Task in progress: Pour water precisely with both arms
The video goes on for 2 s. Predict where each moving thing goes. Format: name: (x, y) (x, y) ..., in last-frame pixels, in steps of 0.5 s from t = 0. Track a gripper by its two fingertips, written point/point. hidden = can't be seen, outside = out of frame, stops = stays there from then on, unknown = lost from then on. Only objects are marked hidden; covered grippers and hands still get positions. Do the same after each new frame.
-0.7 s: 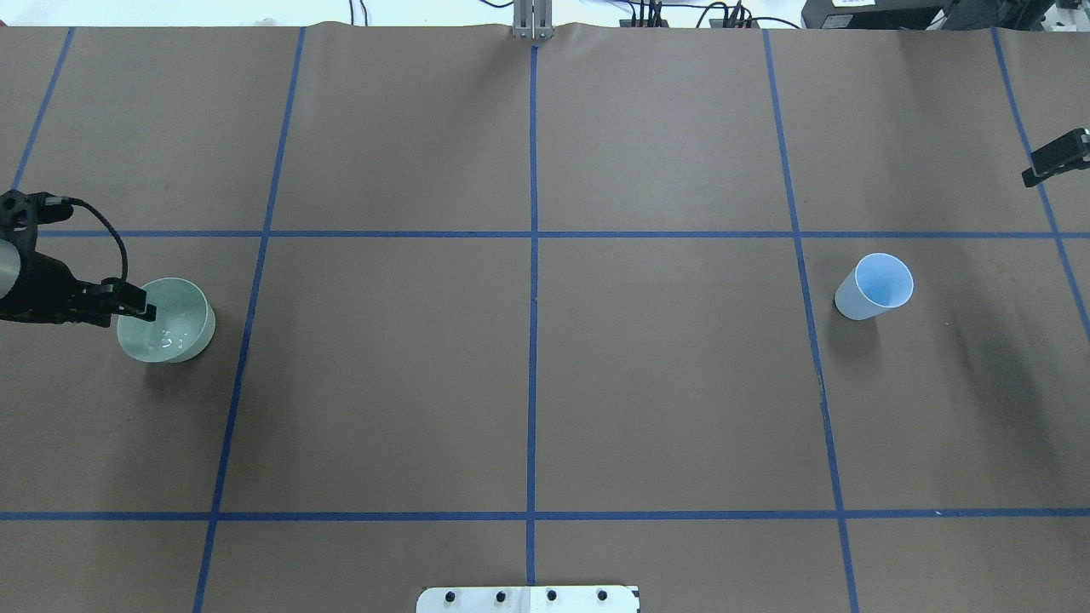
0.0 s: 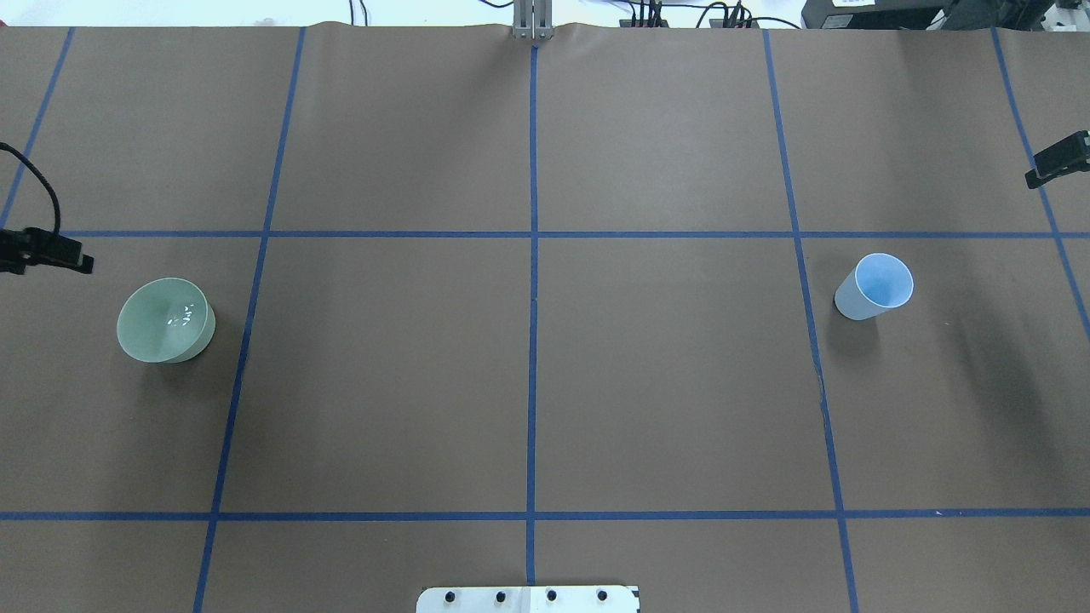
robot's left gripper: outside/(52, 252) outside outside outside outside
robot's right gripper: (1032, 182)/outside (1050, 184)/outside outside outside outside

